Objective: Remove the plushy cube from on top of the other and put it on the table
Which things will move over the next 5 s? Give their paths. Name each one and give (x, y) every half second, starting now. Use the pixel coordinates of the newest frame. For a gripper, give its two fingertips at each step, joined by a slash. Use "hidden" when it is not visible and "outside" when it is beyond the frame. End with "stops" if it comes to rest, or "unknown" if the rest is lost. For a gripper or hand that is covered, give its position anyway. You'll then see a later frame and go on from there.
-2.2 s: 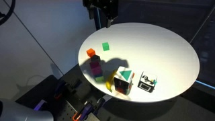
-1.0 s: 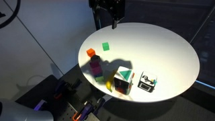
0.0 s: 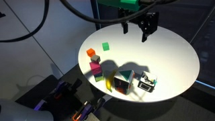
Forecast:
gripper: (143, 41)/(126, 33) (143, 52)/(126, 43) (139, 57)/(122, 50) (136, 58)/(120, 51) (135, 59)/(119, 52) (134, 65)/(118, 58) (133, 73)/(117, 66) (132, 76)/(116, 69) (132, 78)/(116, 71) (132, 81)/(116, 74) (129, 82)/(118, 77)

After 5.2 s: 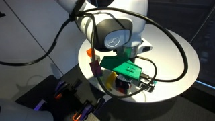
plush cube with a teal triangle: (124, 79) (122, 69) (120, 59) (119, 54) (118, 58) (118, 59) stops
gripper: (128, 81)/(119, 77) (129, 73)/(124, 71) (126, 57)/(122, 56) (118, 54)/(115, 53) (117, 59)/(114, 59) (118, 58)/(116, 58) (120, 56)/(118, 56) (120, 58)/(118, 57) (121, 60)/(116, 58) (124, 60)/(115, 56) (126, 53)/(116, 49)

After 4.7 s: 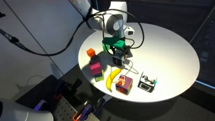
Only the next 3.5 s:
gripper: (125, 58)/(115, 54) (127, 50)/(116, 47) (126, 51)/(113, 47) (122, 58)/(108, 54) (116, 58)/(101, 54) (110, 53)/(95, 49) (108, 51)/(94, 46) (107, 50)/(94, 45)

